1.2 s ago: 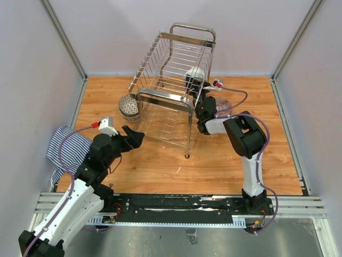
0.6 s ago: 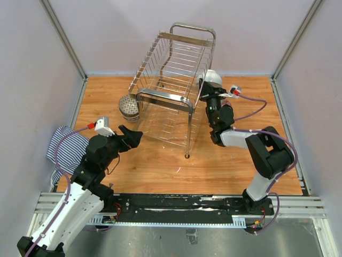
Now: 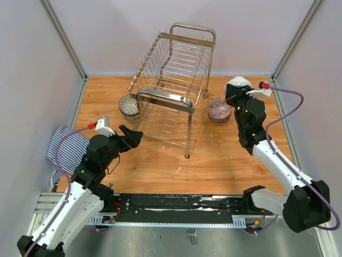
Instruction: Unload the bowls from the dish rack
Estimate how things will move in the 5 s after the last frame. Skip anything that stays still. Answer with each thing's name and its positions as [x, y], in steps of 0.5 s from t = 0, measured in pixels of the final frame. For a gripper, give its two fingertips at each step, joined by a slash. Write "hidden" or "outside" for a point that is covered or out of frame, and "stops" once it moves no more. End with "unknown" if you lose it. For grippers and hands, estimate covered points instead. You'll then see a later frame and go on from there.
white bowl: [238, 87] [226, 89] [220, 98] [221, 103] [221, 104] [220, 104] stops
robot's right gripper: [228, 84]/[229, 85] [219, 85]/[219, 85] [211, 93]/[212, 93] [213, 100]/[214, 100] [212, 101]/[213, 101] [210, 102]/[210, 102] [210, 105]/[211, 105] [210, 107]/[211, 107] stops

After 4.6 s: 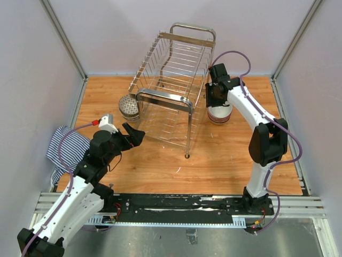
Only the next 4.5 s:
robot's left gripper: [130, 136]/[143, 132] [130, 136]/[143, 132] [129, 136]/[143, 132] [128, 136]/[142, 131] [123, 134]/[137, 129] [124, 135]/[135, 128] stops
robot's right gripper: [207, 106]/[212, 106] [207, 106]/[211, 106] [207, 106]/[212, 106] [219, 106]/[226, 107] [231, 114]/[248, 120] [233, 129]/[250, 137] [234, 137]/[250, 144] [235, 139]/[250, 146] stops

